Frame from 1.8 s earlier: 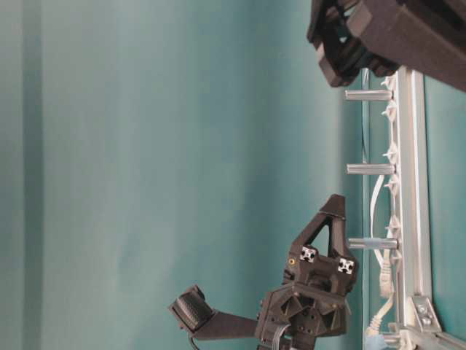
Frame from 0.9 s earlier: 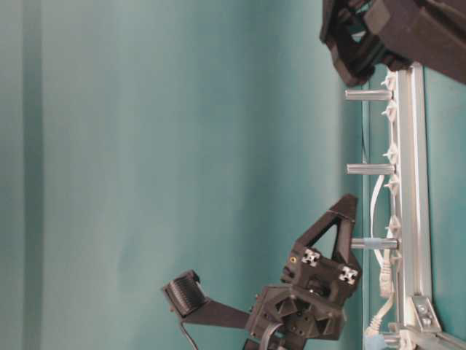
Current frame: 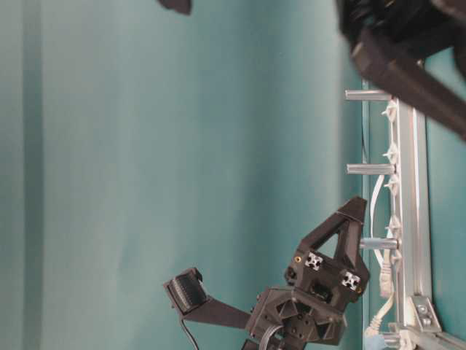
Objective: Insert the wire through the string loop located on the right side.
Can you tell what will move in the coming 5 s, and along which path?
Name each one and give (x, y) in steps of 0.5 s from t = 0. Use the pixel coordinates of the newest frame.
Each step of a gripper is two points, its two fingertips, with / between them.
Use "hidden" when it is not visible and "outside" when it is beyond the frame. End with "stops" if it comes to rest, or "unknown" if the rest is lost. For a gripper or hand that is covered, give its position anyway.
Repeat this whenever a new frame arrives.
left gripper: (362, 198)/(360, 198) (362, 198)/(360, 198) (364, 199)/(362, 200) (367, 199)/(364, 200) (369, 199)/(367, 200) (371, 199)/(369, 199) (375, 197)/(373, 198) (382, 201)/(380, 202) (388, 206)/(386, 207) stops

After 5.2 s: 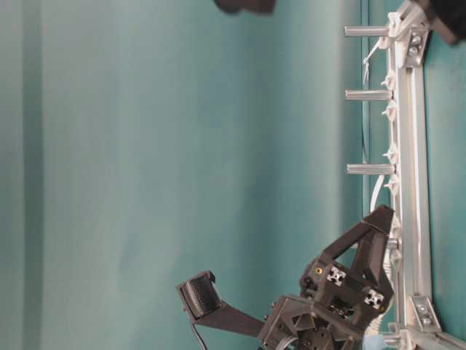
left gripper: (390, 207)/(387, 208) (392, 208)/(390, 209) (397, 210)/(395, 211) (404, 214)/(402, 215) (401, 211)/(399, 212) (399, 209)/(396, 210) (398, 210)/(395, 211) (396, 209)/(394, 210) (394, 207)/(392, 208) stops

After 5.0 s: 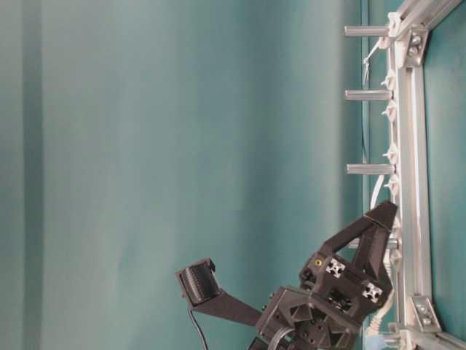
left gripper: (393, 203)/(391, 204) (394, 194)/(391, 195) (403, 189)/(398, 190) (445, 181)/(417, 184) (465, 189)/(458, 174) outside outside outside outside outside outside

